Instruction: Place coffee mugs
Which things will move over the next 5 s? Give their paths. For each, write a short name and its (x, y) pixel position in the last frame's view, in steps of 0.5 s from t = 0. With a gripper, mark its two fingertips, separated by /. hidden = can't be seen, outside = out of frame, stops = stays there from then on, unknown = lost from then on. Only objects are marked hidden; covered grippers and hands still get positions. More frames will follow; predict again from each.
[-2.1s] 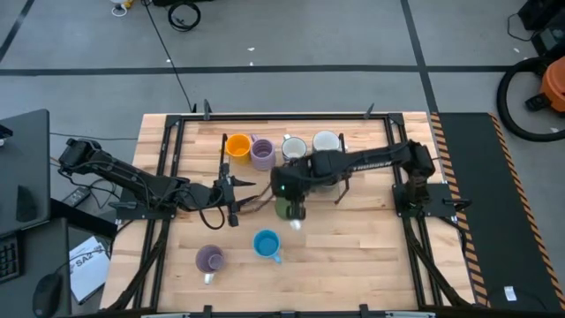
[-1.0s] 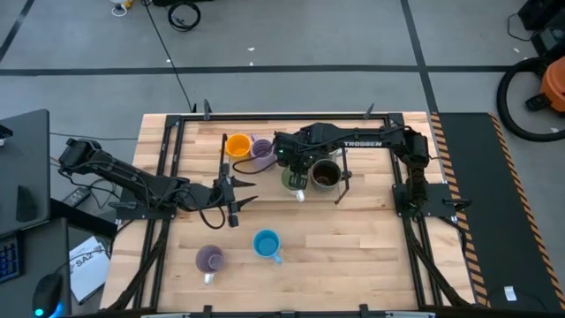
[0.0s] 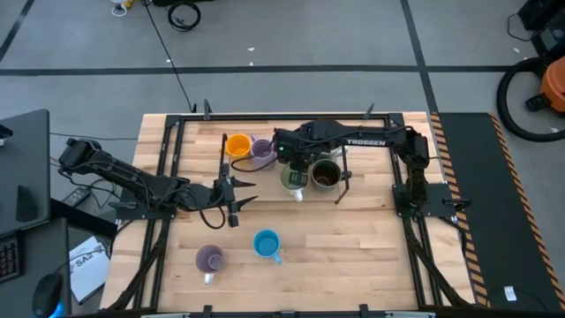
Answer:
blue mug: (267, 245) (267, 245) (267, 245) (267, 245) (267, 245) (267, 245) (267, 245) (265, 243) (263, 241) (261, 239) (260, 214)
robot's left gripper: (257, 185)/(259, 196) (256, 185)/(258, 197) (260, 199)/(260, 211) (253, 196)/(255, 206) (260, 210)/(263, 219) (259, 225)/(263, 233) (259, 230)/(263, 239) (260, 233)/(262, 238) (260, 234)/(261, 235) (259, 223)/(260, 225) (260, 202)/(261, 204)
robot's right gripper: (295, 167)/(296, 162) (295, 162)/(296, 157) (309, 165)/(310, 160) (314, 163)/(315, 158) (323, 163)/(325, 158) (325, 166)/(327, 162) stops

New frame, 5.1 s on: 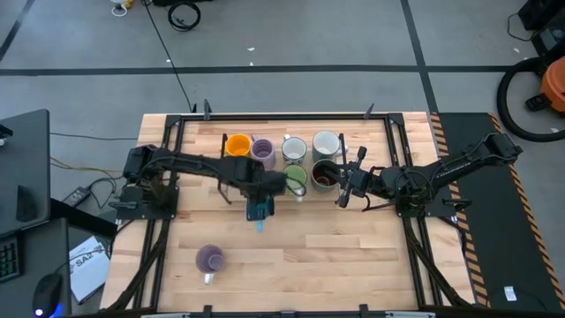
blue mug: (260, 209) (263, 186) (266, 184) (268, 183) stops
robot's left gripper: (261, 197)/(261, 198) (265, 175)/(265, 177) (269, 171)/(269, 173) (272, 171)/(271, 172) (272, 171)/(272, 172) (272, 168)/(272, 171) (273, 166)/(273, 171) (274, 164)/(274, 171) (276, 163)/(275, 171) (267, 180)/(267, 188) (249, 222)/(249, 230)

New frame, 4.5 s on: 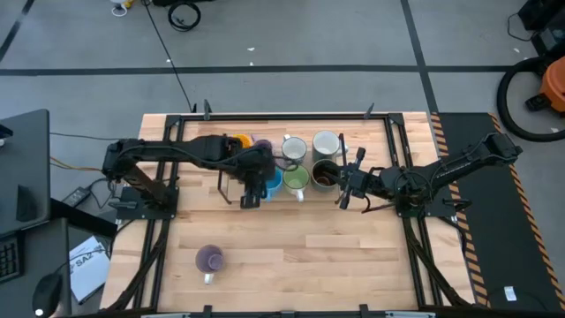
purple mug with white handle: (210, 261) (210, 261) (210, 261) (210, 261) (210, 261) (211, 260) (214, 257) (227, 241) (241, 223) (246, 214) (244, 208)
robot's left gripper: (267, 180)/(267, 188) (249, 222)/(249, 230) (229, 237)/(231, 246) (213, 241)/(215, 248) (205, 244)/(207, 251) (208, 247)/(210, 254) (210, 249)/(211, 250) (224, 232)/(225, 233) (239, 207)/(240, 208) (246, 201)/(246, 202) (245, 195)/(245, 196)

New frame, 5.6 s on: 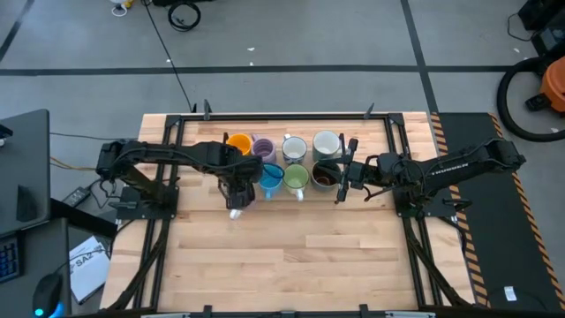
purple mug with white handle: (241, 196) (240, 189) (240, 183) stops
robot's left gripper: (243, 186)/(243, 187) (243, 176)/(243, 178) (242, 170)/(242, 171) (242, 174)/(242, 175) (242, 170)/(243, 172) (243, 171)/(243, 173) (243, 169)/(243, 174) (249, 158)/(250, 165) (249, 156)/(251, 163) (233, 157)/(235, 164) (220, 157)/(222, 163)
robot's right gripper: (317, 165)/(319, 160) (317, 165)/(319, 160) (317, 166)/(318, 161) (317, 166)/(318, 161) (317, 167)/(318, 162) (317, 167)/(318, 162) (317, 167)/(318, 162) (317, 167)/(318, 162) (329, 164)/(329, 161) (347, 157)/(347, 157) (357, 158)/(357, 158)

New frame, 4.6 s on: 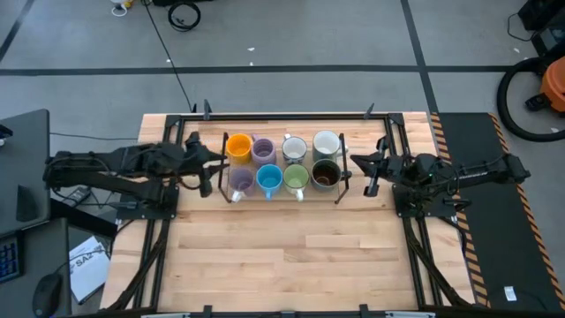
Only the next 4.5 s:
robot's left gripper: (229, 157)/(231, 164) (218, 157)/(220, 164) (213, 161)/(215, 168) (216, 166)/(217, 170) stops
robot's right gripper: (350, 155)/(350, 155) (358, 158)/(358, 158) (364, 152)/(364, 152) (365, 147)/(366, 147) stops

